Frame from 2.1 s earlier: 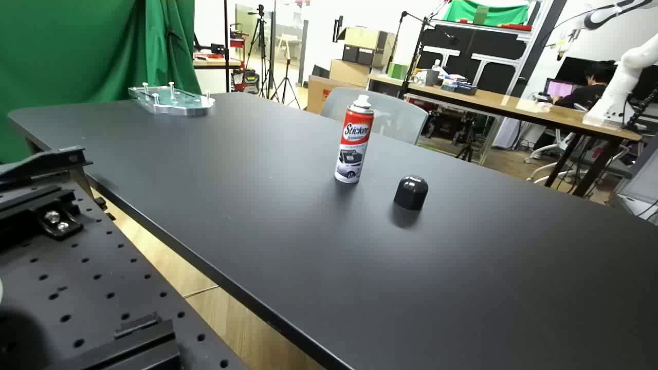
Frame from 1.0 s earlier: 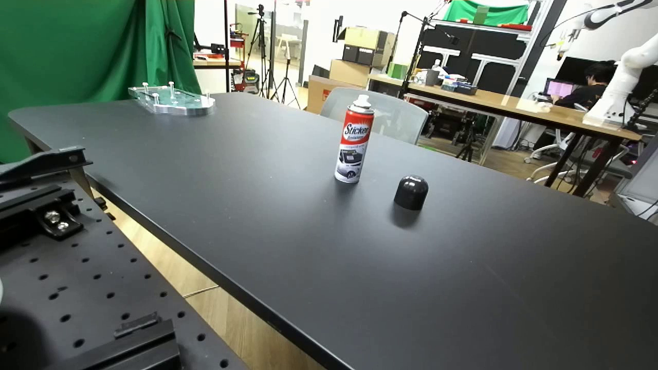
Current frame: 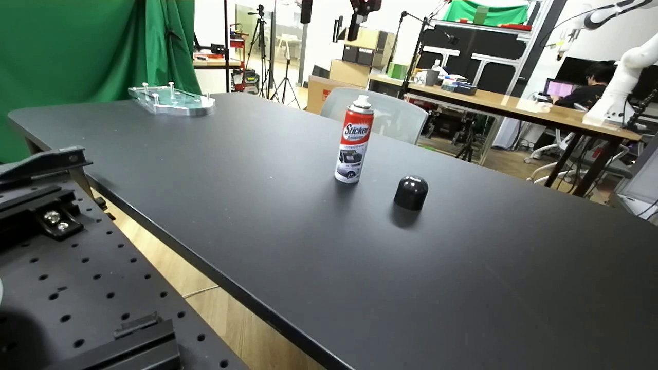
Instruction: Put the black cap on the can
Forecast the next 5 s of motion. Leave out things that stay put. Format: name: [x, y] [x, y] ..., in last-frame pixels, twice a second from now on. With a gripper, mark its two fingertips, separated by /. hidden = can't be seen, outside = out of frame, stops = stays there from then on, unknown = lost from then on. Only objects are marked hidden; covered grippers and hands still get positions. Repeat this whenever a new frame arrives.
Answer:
gripper: [350, 40]/[307, 24] [354, 44]/[309, 33] [386, 89]/[340, 78] [398, 133]/[355, 115] [400, 134]/[358, 117] [412, 140]/[369, 122] [448, 159]/[403, 139] [440, 174]/[399, 155] [432, 184]/[393, 164] [435, 193]/[396, 172] [427, 199]/[403, 185]

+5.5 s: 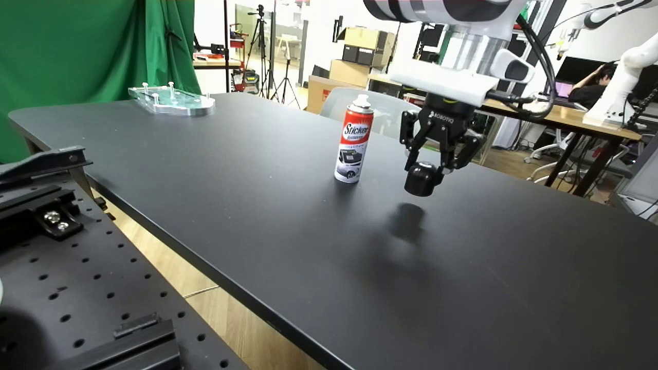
black cap: [421, 180] [408, 119] [392, 66] [362, 59] [353, 61] [360, 66] [367, 70] [369, 77] [369, 82] [363, 86] [357, 89]
gripper: [435, 185]/[410, 173] [441, 120]/[414, 113] [404, 64]/[379, 61] [376, 59]/[352, 56] [364, 60]/[341, 55] [379, 61]/[355, 55] [376, 73]/[352, 67] [374, 81]/[349, 74] [387, 82]/[361, 76] [382, 86]/[358, 80] [369, 91]/[346, 83]

